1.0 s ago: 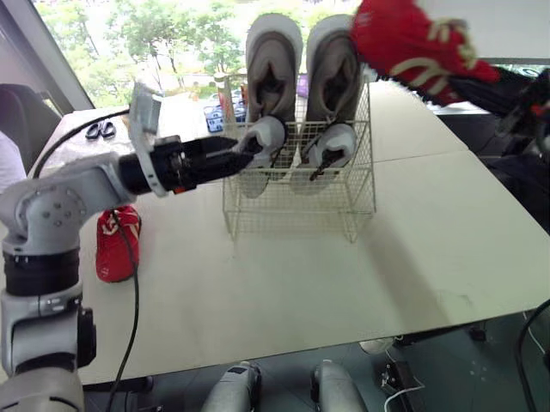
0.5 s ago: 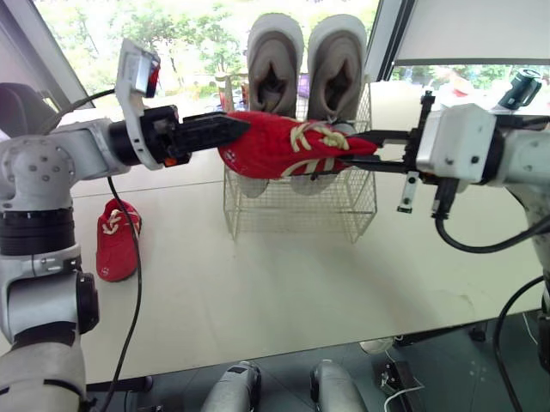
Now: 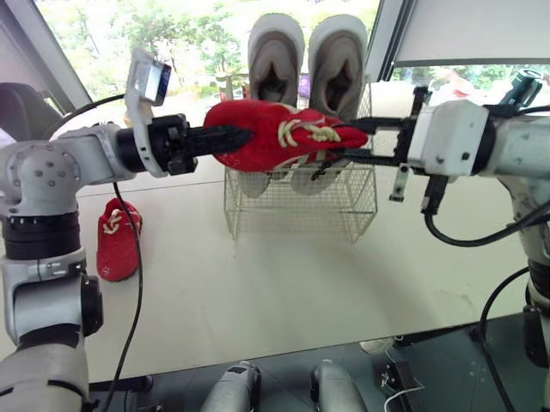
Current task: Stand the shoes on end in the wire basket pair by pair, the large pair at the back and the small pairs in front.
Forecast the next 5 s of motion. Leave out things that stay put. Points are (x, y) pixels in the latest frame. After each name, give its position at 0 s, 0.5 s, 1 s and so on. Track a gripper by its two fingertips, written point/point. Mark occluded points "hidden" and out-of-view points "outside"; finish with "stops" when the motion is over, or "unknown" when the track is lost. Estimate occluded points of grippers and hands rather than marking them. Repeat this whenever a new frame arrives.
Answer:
small red sneaker: (280, 136) (294, 107) (298, 89) (308, 108) (339, 154) (350, 182) (351, 188) (351, 188) (351, 188) (355, 186) (358, 187)
small red sneaker: (118, 241) (118, 241) (118, 241) (118, 241) (118, 241) (118, 241) (118, 241) (118, 240) (119, 239) (152, 174) (194, 165)
left gripper: (253, 135)/(241, 135) (262, 114)/(250, 117) (265, 103)/(253, 108) (273, 157)/(255, 146) (275, 191)/(252, 166) (268, 174)/(243, 149) (233, 179)/(208, 159) (177, 207)/(162, 195) (121, 236)/(116, 231) (144, 176)/(139, 172) (187, 171)/(177, 165)
right gripper: (327, 153)/(335, 126) (326, 133)/(334, 123) (318, 95)/(324, 101) (320, 100)/(330, 99) (346, 153)/(355, 134) (358, 190)/(364, 158) (354, 205)/(363, 153) (329, 199)/(332, 139) (304, 194)/(302, 125) (316, 185)/(319, 116) (319, 184)/(322, 118)

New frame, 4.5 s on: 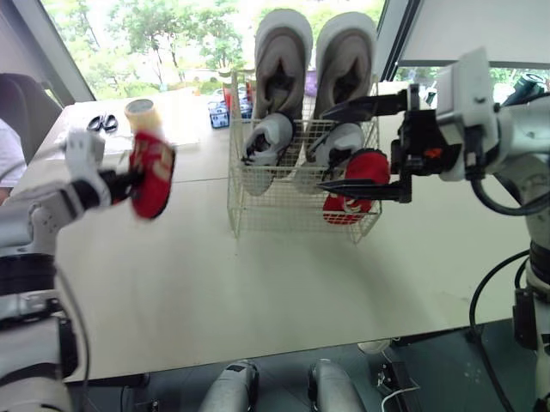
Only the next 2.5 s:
small red sneaker: (152, 174) (194, 165) (236, 155) (267, 162) (277, 187) (282, 191)
left gripper: (144, 176)/(139, 172) (187, 171)/(177, 165) (229, 166)/(214, 158) (260, 174)/(239, 162) (262, 206)/(230, 179) (230, 228)/(200, 199)
right gripper: (316, 185)/(319, 116) (319, 184)/(322, 118) (321, 183)/(325, 120) (322, 183)/(327, 121) (324, 182)/(332, 122) (339, 185)/(352, 126)

